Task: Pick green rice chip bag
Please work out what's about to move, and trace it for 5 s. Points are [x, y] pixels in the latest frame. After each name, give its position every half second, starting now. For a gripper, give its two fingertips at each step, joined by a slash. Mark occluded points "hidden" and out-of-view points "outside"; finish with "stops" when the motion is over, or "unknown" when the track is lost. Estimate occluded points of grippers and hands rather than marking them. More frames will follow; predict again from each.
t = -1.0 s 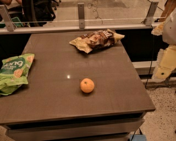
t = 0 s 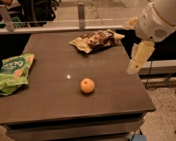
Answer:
green rice chip bag: [14, 74] [14, 74] [14, 74] [14, 74] [14, 74] [14, 74] [14, 74] [14, 74] [14, 74] [12, 73] [10, 72]
robot gripper: [123, 27]/[130, 73] [98, 25]/[109, 73] [81, 25]/[95, 75] [74, 27]/[90, 75] [56, 32]/[76, 75] [38, 42]/[61, 79] [26, 46]/[48, 81] [16, 48]/[37, 84] [9, 50]/[27, 86] [10, 57]/[22, 86] [12, 63]/[20, 83]

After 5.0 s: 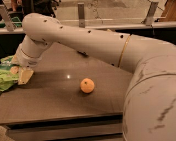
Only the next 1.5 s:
green rice chip bag: [10, 72] [12, 70] [13, 69] [14, 67]
robot gripper: [12, 63]/[20, 83] [17, 60]/[22, 74] [21, 57]/[25, 65] [24, 55]/[27, 59]

